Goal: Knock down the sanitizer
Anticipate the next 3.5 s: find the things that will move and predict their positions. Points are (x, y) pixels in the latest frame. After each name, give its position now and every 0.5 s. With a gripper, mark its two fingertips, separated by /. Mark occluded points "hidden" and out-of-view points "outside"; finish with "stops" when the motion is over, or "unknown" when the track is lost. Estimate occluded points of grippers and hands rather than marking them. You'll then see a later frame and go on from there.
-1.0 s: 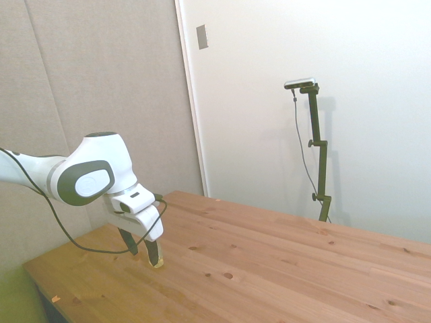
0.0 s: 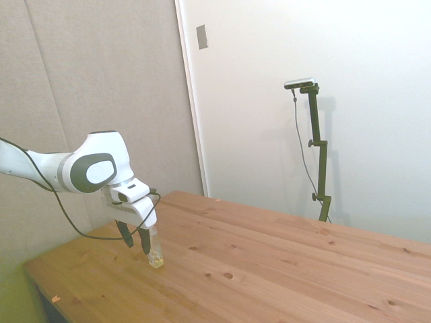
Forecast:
clear sanitizer bottle: (154, 246) (162, 246) (170, 246) (178, 246) (181, 245) stops
gripper: (147, 249)/(132, 243) (143, 246)/(133, 242) (144, 241)/(142, 240) (159, 234)/(159, 234) (175, 227)/(175, 227) (186, 225)/(186, 225) (179, 225)/(176, 224) (167, 229)/(158, 226)

